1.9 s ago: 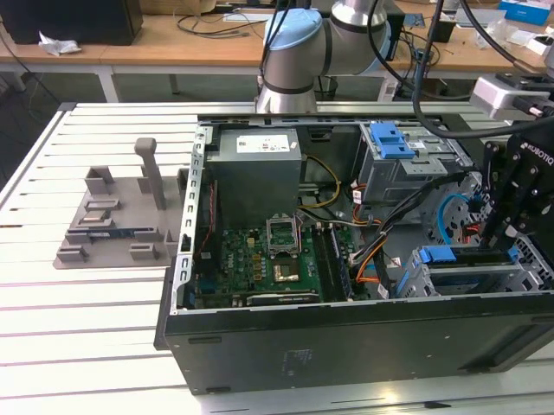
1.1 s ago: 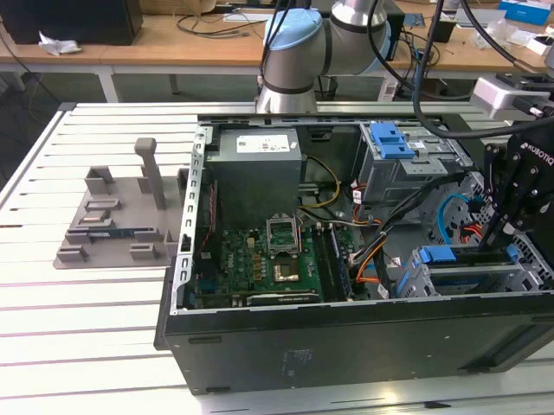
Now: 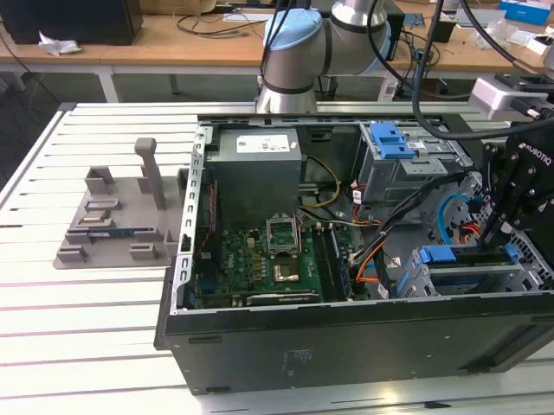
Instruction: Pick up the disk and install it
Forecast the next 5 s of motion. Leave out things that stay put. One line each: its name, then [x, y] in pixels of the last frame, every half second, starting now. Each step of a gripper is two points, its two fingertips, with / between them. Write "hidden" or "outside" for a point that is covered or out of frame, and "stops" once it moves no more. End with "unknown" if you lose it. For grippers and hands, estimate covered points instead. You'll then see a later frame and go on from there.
black two-finger gripper: [480, 246]/[489, 249] [478, 246]/[488, 249] [478, 246]/[488, 249] [479, 246]/[488, 249] [479, 247]/[488, 250] [479, 248]/[489, 250] [479, 248]/[489, 251] [479, 249]/[489, 251] [480, 243]/[489, 246] [481, 232]/[490, 236] [483, 222]/[491, 226]

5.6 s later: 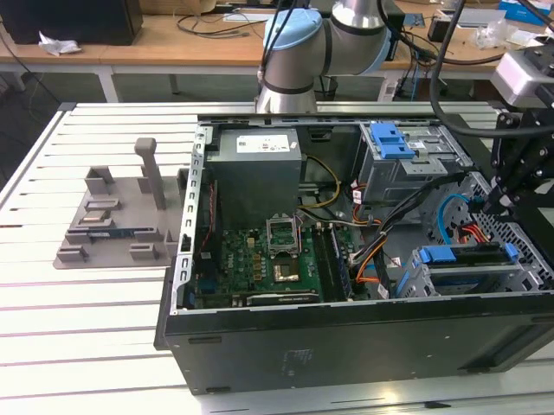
black two-finger gripper: [484, 209]/[492, 214] [484, 209]/[492, 214] [484, 209]/[492, 213] [484, 208]/[492, 213] [486, 205]/[494, 209] [487, 201]/[496, 205] [489, 198]/[497, 202] [490, 195]/[499, 199] [492, 192]/[500, 196] stops

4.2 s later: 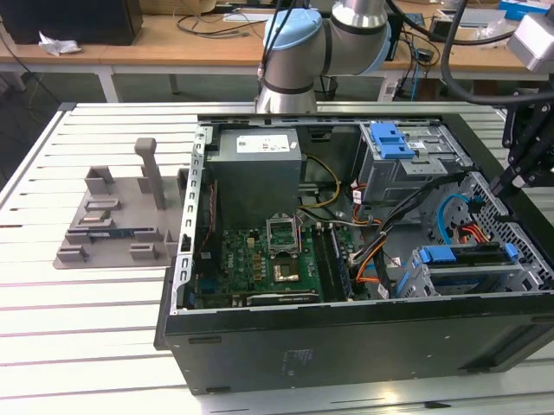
black two-finger gripper: [493, 191]/[501, 195] [494, 190]/[503, 194] [495, 188]/[504, 193] [496, 187]/[506, 191] [498, 185]/[508, 189] [501, 181]/[511, 186] [504, 183]/[514, 188] [506, 185]/[518, 193] [508, 187]/[520, 198] [510, 188]/[523, 204] [511, 190]/[526, 209]

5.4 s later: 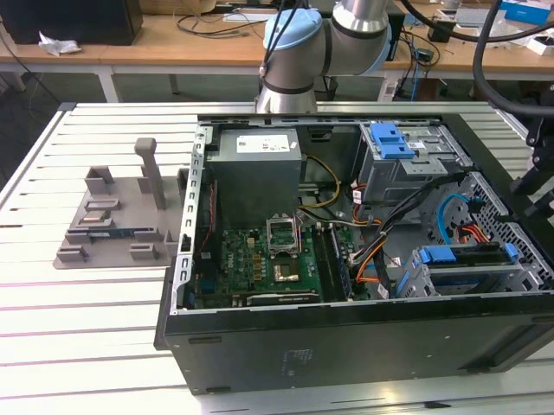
blue SATA data cable: [453, 213] [453, 213] [453, 213] [453, 213] [453, 213] [453, 213] [453, 215] [453, 217] [453, 220] stops
black two-finger gripper: [512, 191]/[528, 214] [491, 181]/[505, 203] [478, 182]/[490, 203] [470, 192]/[481, 211] [468, 198]/[478, 212] [467, 203]/[474, 213] [467, 209]/[475, 219] [467, 215]/[475, 225] [467, 221]/[475, 231] [467, 227]/[475, 236] [467, 232]/[475, 241]

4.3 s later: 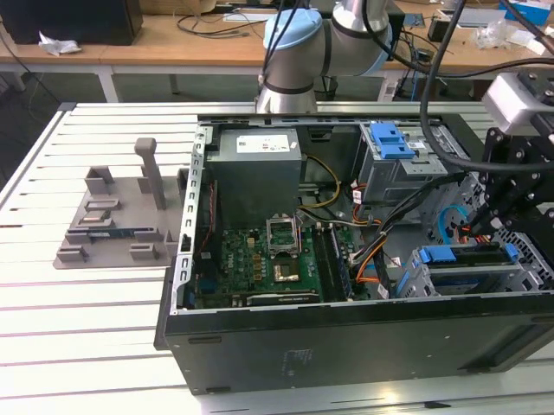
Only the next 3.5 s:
black two-finger gripper: [467, 225]/[475, 234] [467, 230]/[475, 239] [467, 235]/[475, 244] [467, 239]/[474, 249] [466, 243]/[474, 252] [465, 245]/[473, 254] [466, 244]/[474, 253] [469, 231]/[479, 244]

